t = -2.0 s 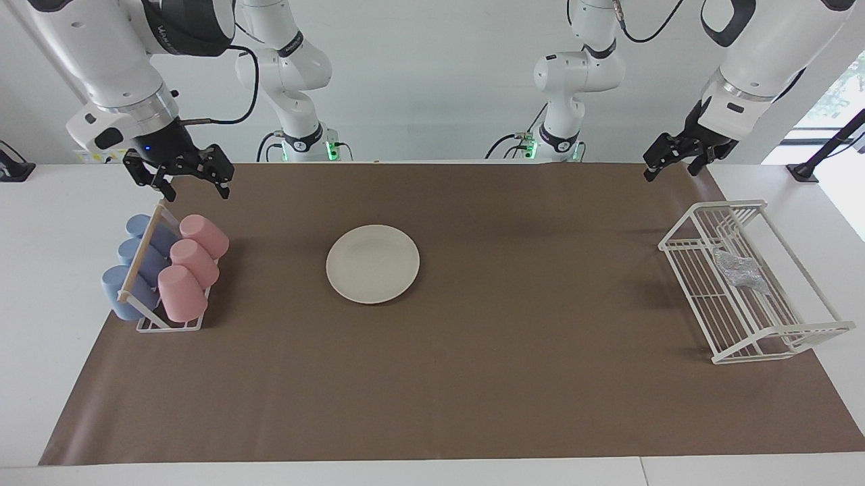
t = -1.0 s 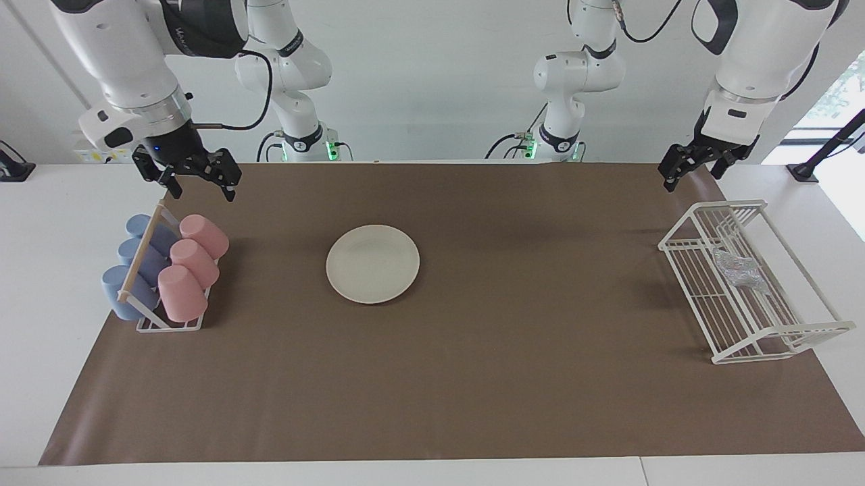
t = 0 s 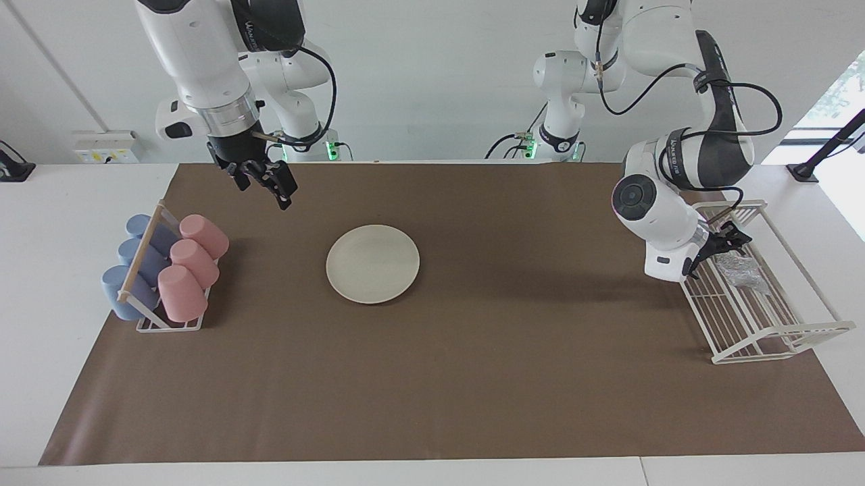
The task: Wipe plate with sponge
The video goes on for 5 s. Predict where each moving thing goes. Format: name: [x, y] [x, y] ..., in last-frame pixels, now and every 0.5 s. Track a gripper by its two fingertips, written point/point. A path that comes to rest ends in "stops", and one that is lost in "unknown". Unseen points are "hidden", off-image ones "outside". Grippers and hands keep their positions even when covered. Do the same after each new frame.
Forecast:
silver mesh sponge: [741, 271] [741, 271] [742, 272] [743, 271] [710, 255] [626, 225] [554, 205] [510, 190] [494, 182] stops
robot's left gripper: [698, 274]/[741, 251] [711, 277]/[751, 255] [727, 279]/[744, 270] [742, 276]/[744, 275] [701, 249]/[703, 248] [631, 222]/[633, 221] [562, 205]/[563, 205] [517, 186]/[518, 187] [506, 179]/[506, 181] [501, 177]/[501, 178] [500, 176]/[499, 177]
robot's right gripper: [247, 189]/[285, 206] [273, 207]/[310, 230] [334, 189]/[362, 218] [350, 183]/[376, 214] [367, 176]/[391, 207] [386, 167]/[408, 199] [409, 157]/[427, 189] [449, 153]/[462, 184] [472, 158]/[483, 188] [477, 164]/[488, 192] [481, 176]/[484, 185]

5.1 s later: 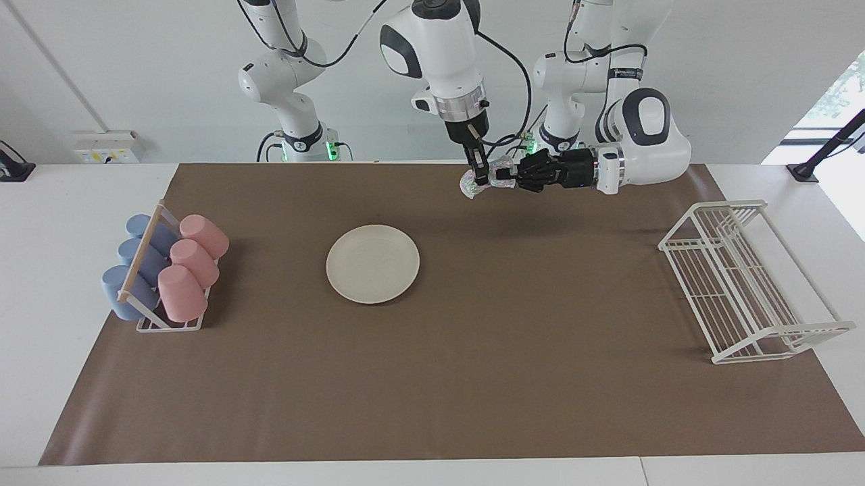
silver mesh sponge: [488, 180] [462, 198] [427, 223] [402, 241] [389, 248] [364, 259] [379, 257] [364, 264] [375, 259] [394, 250] [399, 236]
robot's left gripper: [499, 175]/[499, 176] [501, 167]/[499, 182] [506, 163]/[503, 186] [509, 186]/[515, 205] [535, 209]/[551, 224] [560, 217]/[583, 229] [562, 219]/[585, 230] [564, 222]/[587, 232] [564, 228]/[588, 236] stops
robot's right gripper: [481, 178]/[483, 183] [471, 186]/[473, 188] [422, 227]/[424, 230] [394, 245]/[395, 248] [381, 251]/[382, 254] [349, 266]/[351, 268] [387, 255]/[389, 257] [347, 271]/[349, 273] [368, 263]/[370, 266] [391, 255]/[393, 258] [392, 246]/[394, 249]

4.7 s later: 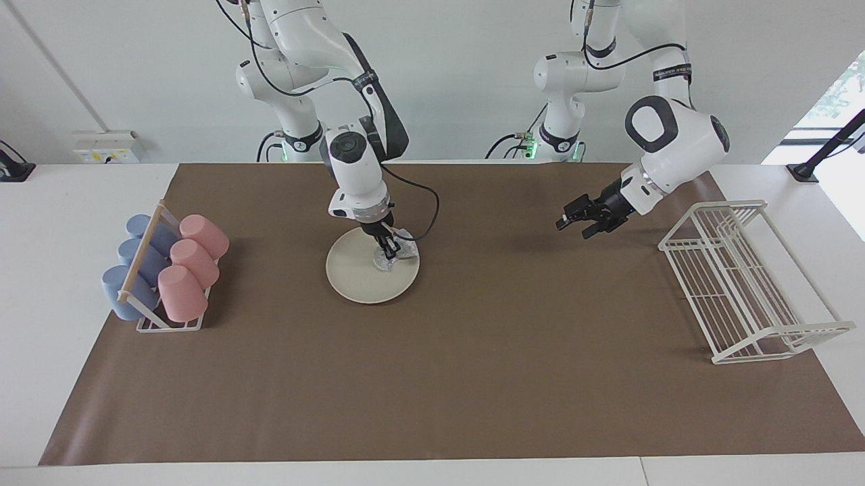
silver mesh sponge: [395, 250] [401, 230] [408, 185] [418, 170] [420, 169] [420, 170] [420, 171] [420, 172] [424, 177] [442, 191] [471, 204]
robot's left gripper: [559, 228]/[583, 236] [558, 228]/[582, 236] [538, 202]/[550, 218] [518, 172]/[523, 195] [466, 157]/[475, 183] [434, 154]/[446, 178] [434, 157]/[436, 162] [434, 158]/[435, 159] [436, 160]/[436, 161] [450, 182]/[451, 182] [476, 197]/[478, 198]
robot's right gripper: [390, 255]/[392, 258] [395, 234]/[397, 237] [404, 187]/[405, 191] [415, 170]/[417, 173] [415, 171]/[417, 174] [415, 171]/[417, 174] [415, 171]/[417, 174] [415, 170]/[418, 175] [395, 154]/[417, 177] [331, 170]/[365, 185] [271, 184]/[310, 190]

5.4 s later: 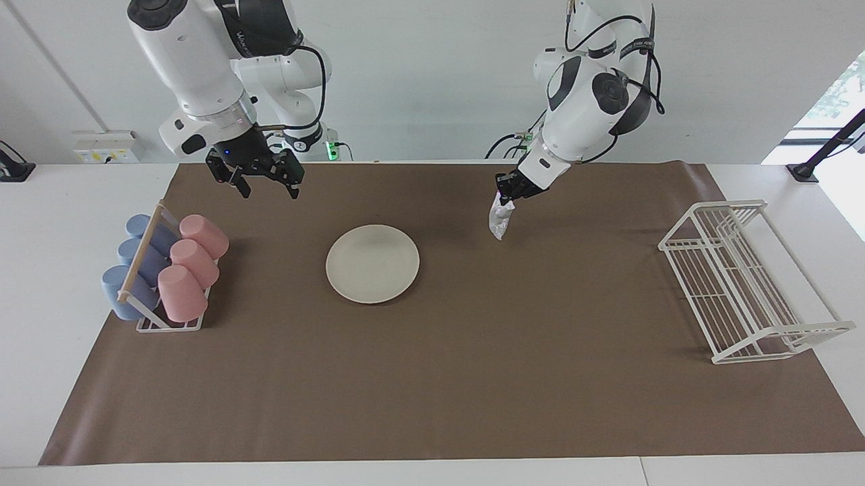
silver mesh sponge: [501, 215] [553, 211] [613, 199] [666, 196] [718, 215] [750, 247] [751, 268] [746, 269] stops
robot's left gripper: [503, 202]/[504, 203] [551, 197]/[553, 196] [608, 187]/[610, 186] [653, 185]/[655, 184] [703, 203]/[705, 202] [735, 253]/[737, 252] [733, 263]/[735, 262] [730, 263]/[731, 262] [723, 268]/[737, 259] [710, 274]/[749, 249] [705, 254]/[752, 230]
robot's right gripper: [250, 195]/[295, 196] [225, 206]/[272, 204] [201, 206]/[248, 202] [192, 200]/[242, 197] stops

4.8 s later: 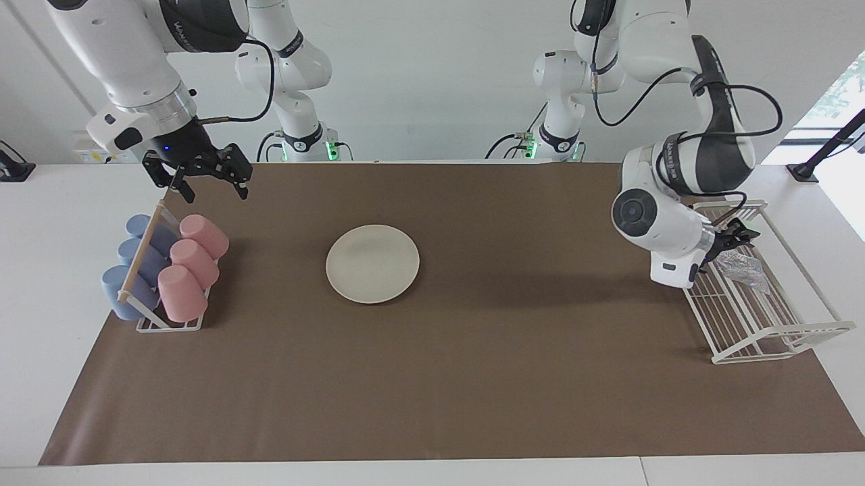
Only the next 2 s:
robot's left gripper: [706, 268]/[749, 243] [690, 231]/[735, 210] [664, 176]/[706, 165] [645, 181]/[686, 174] [643, 175]/[683, 170]

